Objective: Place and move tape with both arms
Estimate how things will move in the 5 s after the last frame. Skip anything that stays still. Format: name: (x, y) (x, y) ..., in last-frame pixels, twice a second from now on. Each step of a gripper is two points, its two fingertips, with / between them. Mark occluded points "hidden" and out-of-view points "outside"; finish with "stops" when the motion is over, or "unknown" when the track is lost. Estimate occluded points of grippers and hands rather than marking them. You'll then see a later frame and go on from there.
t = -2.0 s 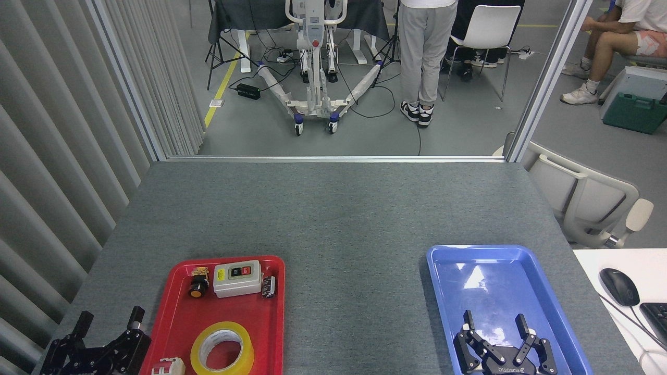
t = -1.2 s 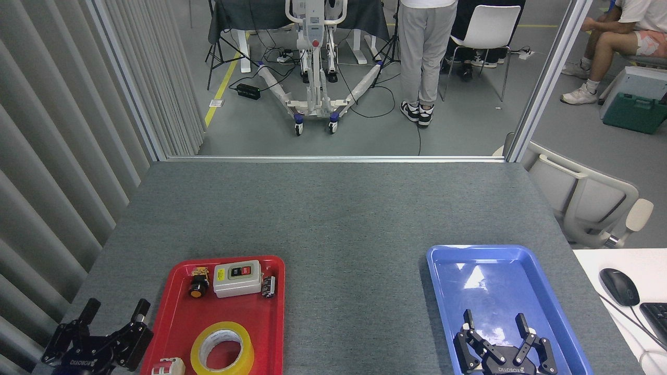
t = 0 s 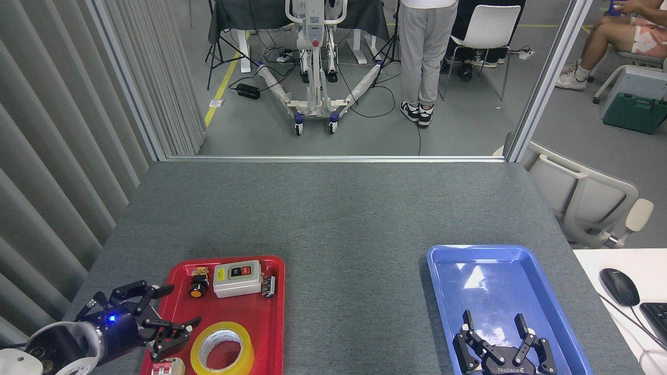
yellow tape roll: (222, 351) (222, 351) (222, 351) (222, 351) (224, 352) (244, 328) (319, 293) (373, 303) (367, 308) (368, 310) (373, 314)
robot's left gripper: (174, 287)/(199, 317) (188, 295)/(208, 326) (192, 313)/(211, 344) (200, 321)/(215, 346) (204, 348)/(204, 348) (227, 318)/(227, 318) (311, 281)/(311, 281) (366, 294)/(366, 294) (359, 299)/(359, 299) (359, 302)/(359, 302) (367, 304)/(367, 304)
robot's right gripper: (516, 314)/(467, 311) (516, 314)/(468, 312) (514, 314)/(466, 311) (515, 313)/(466, 311) (514, 313)/(466, 311) (514, 314)/(466, 312) (512, 313)/(464, 312) (490, 322)/(451, 345) (472, 323)/(439, 356) (428, 319)/(398, 358) (388, 328)/(360, 370)

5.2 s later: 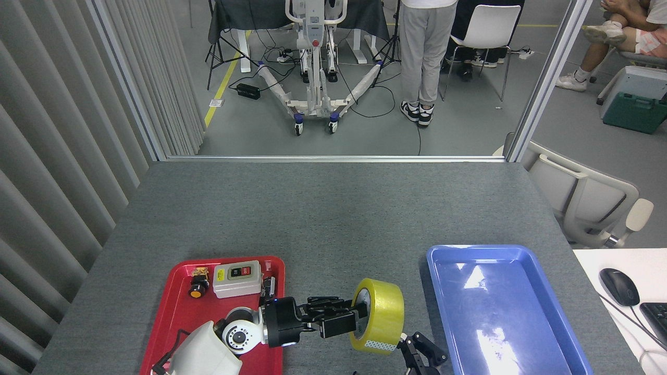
yellow tape roll: (376, 316) (397, 341) (426, 338) (466, 314) (516, 293) (528, 305) (530, 306) (529, 307) (525, 313) (508, 306) (510, 306)
robot's left gripper: (369, 306)/(369, 306) (359, 302)/(372, 315) (297, 274)/(313, 280) (155, 295)/(197, 300) (140, 317)/(185, 320) (144, 318)/(189, 322) stops
robot's right gripper: (376, 331)/(353, 366) (364, 342)/(359, 348) (387, 336)/(386, 338) (430, 302)/(429, 302) (488, 284)/(484, 285) (498, 301)/(491, 300) (501, 289)/(495, 288) (501, 299)/(495, 298) (499, 306)/(490, 304) (511, 309)/(473, 298) (512, 285)/(474, 276)

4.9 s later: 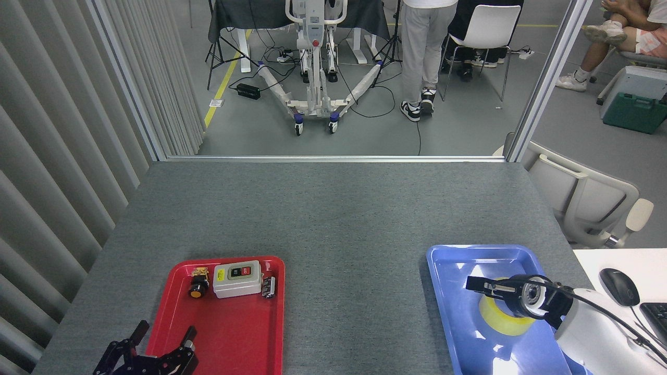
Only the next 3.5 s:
robot's left gripper: (148, 319)/(192, 324) (148, 319)/(191, 324) (147, 314)/(190, 318) (139, 307)/(184, 307) (138, 309)/(184, 309) stops
robot's right gripper: (509, 297)/(471, 287) (542, 247)/(501, 246) (549, 272)/(502, 269) (542, 304)/(491, 299) (536, 322)/(486, 316) (528, 320)/(477, 316) stops

